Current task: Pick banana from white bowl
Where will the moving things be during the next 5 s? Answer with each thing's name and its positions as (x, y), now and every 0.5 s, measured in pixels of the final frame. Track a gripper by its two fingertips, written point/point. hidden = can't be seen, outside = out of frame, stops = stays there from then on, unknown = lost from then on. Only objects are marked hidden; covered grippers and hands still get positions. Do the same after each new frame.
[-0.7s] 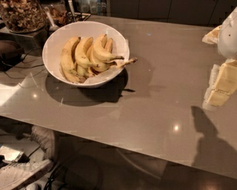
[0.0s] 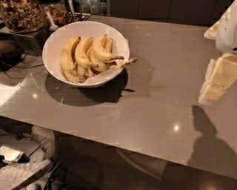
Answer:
robot gripper: (204, 103)/(205, 36) (190, 92)/(195, 25) (174, 85)/(190, 21) (149, 69)/(170, 11) (129, 59)/(151, 6) (111, 53)/(134, 6) (101, 51)/(127, 7) (94, 51)/(120, 11) (91, 49)/(113, 19) (92, 48)/(108, 27) (92, 50)/(108, 30)

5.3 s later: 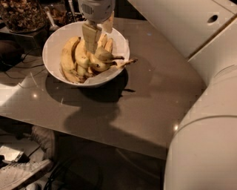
yellow banana: (104, 51) (104, 51) (104, 51) (104, 51) (104, 51) (106, 51) (105, 48) (104, 43) (105, 37) (110, 38) (110, 39)
robot gripper: (91, 52)/(107, 32) (92, 54)/(107, 35) (92, 57)/(107, 38) (93, 59)/(107, 42) (94, 60)/(107, 45) (97, 59)/(106, 47) (97, 57)/(105, 45) (97, 53)/(104, 41) (97, 47)/(104, 36) (103, 47)/(110, 36) (104, 48)/(110, 37)

